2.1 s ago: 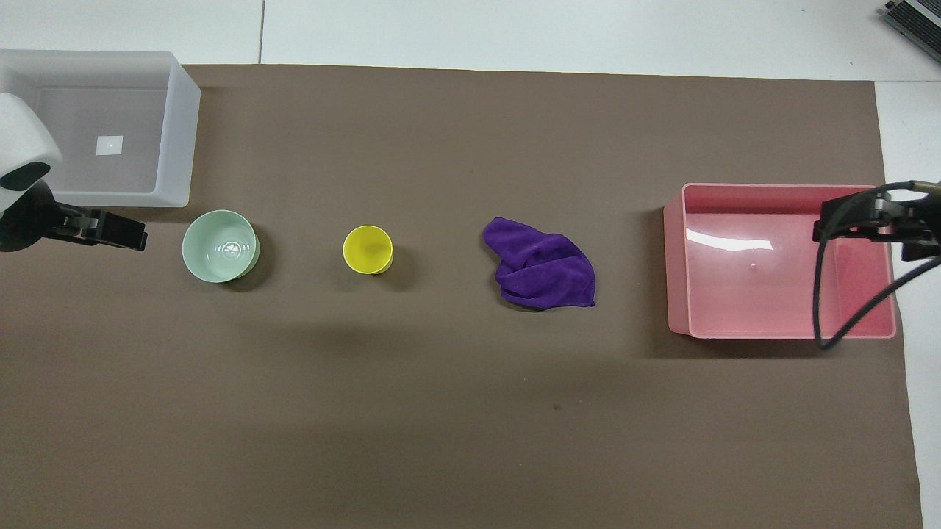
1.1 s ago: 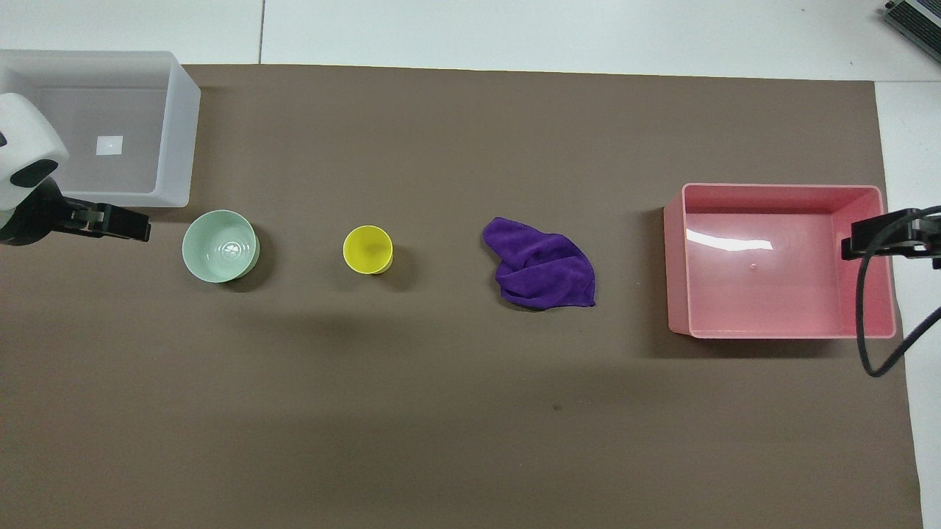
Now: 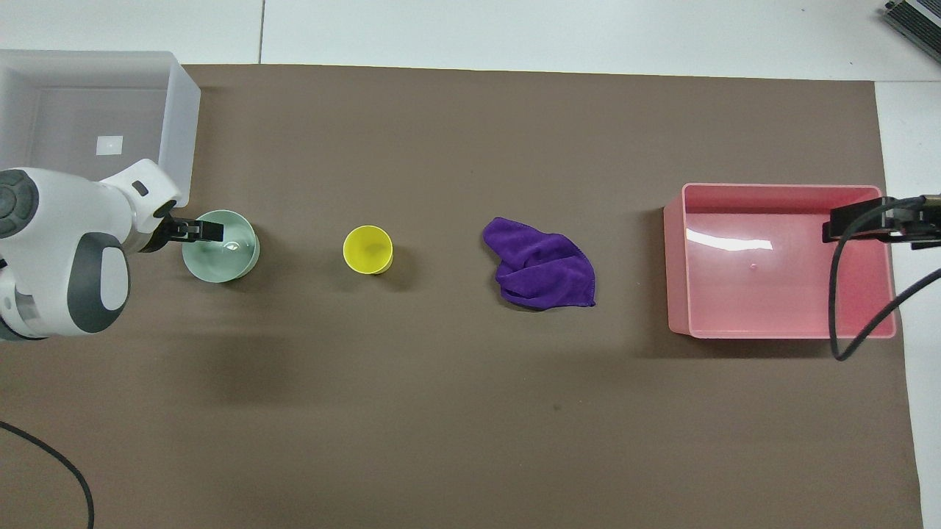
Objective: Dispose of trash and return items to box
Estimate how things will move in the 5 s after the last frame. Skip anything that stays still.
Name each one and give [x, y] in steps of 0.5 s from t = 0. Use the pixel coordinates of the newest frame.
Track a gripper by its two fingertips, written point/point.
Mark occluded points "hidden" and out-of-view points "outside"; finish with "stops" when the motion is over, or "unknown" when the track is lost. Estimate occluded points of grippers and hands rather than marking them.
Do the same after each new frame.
pale green bowl: [221, 247] [221, 247] [205, 220] [160, 168] [125, 117] [108, 94] [90, 99] [99, 116] [101, 121] [101, 121] hidden
purple cloth: [540, 266] [540, 266] [540, 266] [540, 266] [539, 266] [538, 267] [548, 265] [606, 246] [690, 237] [785, 233] [822, 232]
robot's left gripper: [211, 230]/[158, 227] [209, 236]/[181, 235] [175, 223]/[173, 223] [134, 172]/[132, 172] [85, 103]/[83, 104] [74, 94]/[72, 95] [51, 101]/[49, 101] [62, 111]/[46, 114] [64, 92]/[22, 98] [135, 105]/[69, 102] [270, 162]/[207, 159]
robot's right gripper: [910, 238]/[827, 232] [752, 207]/[684, 212] [647, 205]/[589, 212] [580, 224]/[528, 232] [551, 246]/[502, 257] [536, 253]/[513, 258] [540, 253]/[533, 254] [599, 230]/[592, 230] [686, 223]/[679, 223] [788, 219]/[780, 219] [831, 220]/[824, 220]

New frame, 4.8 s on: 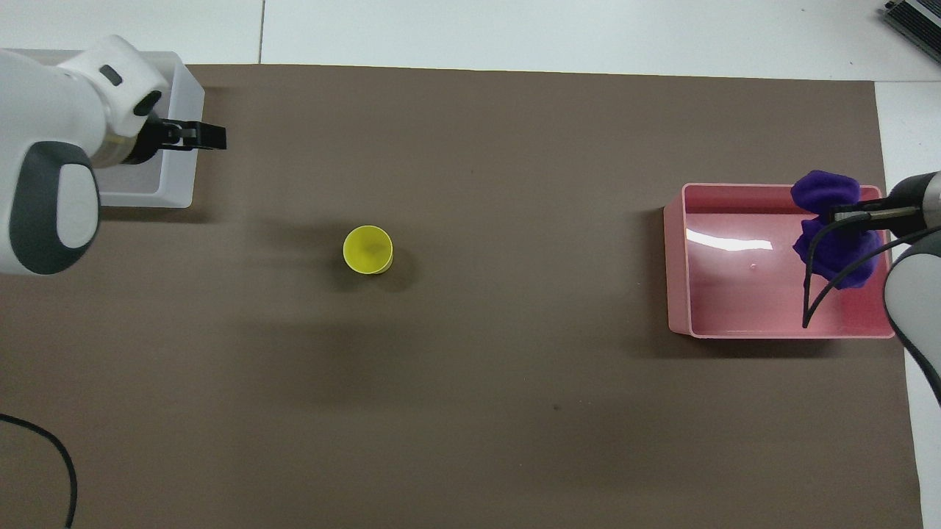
yellow cup: [368, 250] [368, 250] [368, 250] [356, 243] [281, 191] [143, 119] [102, 104] [84, 103] [88, 113] stops
purple cloth: [837, 231] [805, 234] [776, 250] [755, 265] stops
robot's left gripper: [213, 136]/[148, 135] [326, 201]/[267, 196] [365, 244]/[313, 235] [346, 242]/[340, 241] [267, 190]/[265, 190] [113, 117]/[111, 117] [50, 86]/[48, 87] [51, 98]/[49, 98] [64, 110]/[54, 112] [73, 89]/[16, 97] [137, 135]/[67, 131]
robot's right gripper: [837, 218]/[830, 218] [802, 220]/[795, 221] [767, 245]/[761, 245] [769, 253]/[744, 255] [783, 235]/[727, 233] [808, 232]/[744, 223] [896, 246]/[819, 232] outside/[866, 250] [937, 263]/[853, 260] [935, 274]/[851, 270] [924, 272]/[840, 267]

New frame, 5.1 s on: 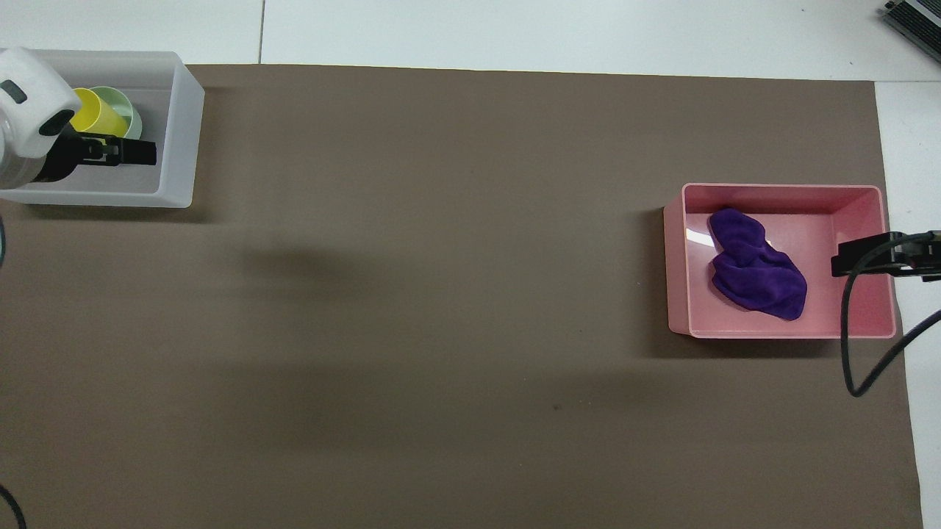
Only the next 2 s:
robot's left gripper: [142, 146]/[70, 142] [115, 197]/[33, 190] [106, 217]/[23, 210] [93, 234]/[6, 225] [76, 238]/outside

